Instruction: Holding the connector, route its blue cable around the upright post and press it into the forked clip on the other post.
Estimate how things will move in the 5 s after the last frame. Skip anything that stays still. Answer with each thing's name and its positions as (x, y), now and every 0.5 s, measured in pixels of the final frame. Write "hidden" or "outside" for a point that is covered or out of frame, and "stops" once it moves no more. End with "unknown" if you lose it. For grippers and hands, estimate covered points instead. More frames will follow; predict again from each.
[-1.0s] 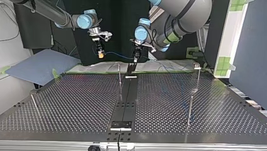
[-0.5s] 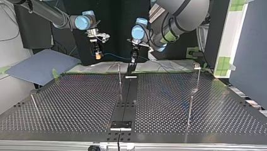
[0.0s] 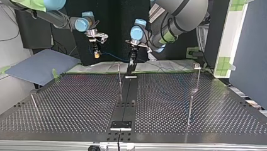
blue cable with connector: (146, 62) (146, 62) (145, 63) (145, 63) (144, 67) (143, 69) (142, 71) (141, 72) (139, 73) (139, 72) (139, 71)
robot's left gripper: (131, 62) (132, 63) (132, 62) (132, 62) (130, 66) (133, 69) (135, 74) (136, 76) (138, 78) (139, 79) (135, 73)
robot's right gripper: (98, 55) (97, 58) (95, 59) (94, 59) (93, 60) (92, 62) (90, 66) (87, 70) (82, 71) stops

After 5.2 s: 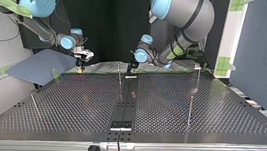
robot's left gripper: (132, 69) (125, 65) (123, 63) (121, 63) (121, 64) (121, 65) (123, 66) (126, 66) (128, 61) (132, 55) (143, 47)

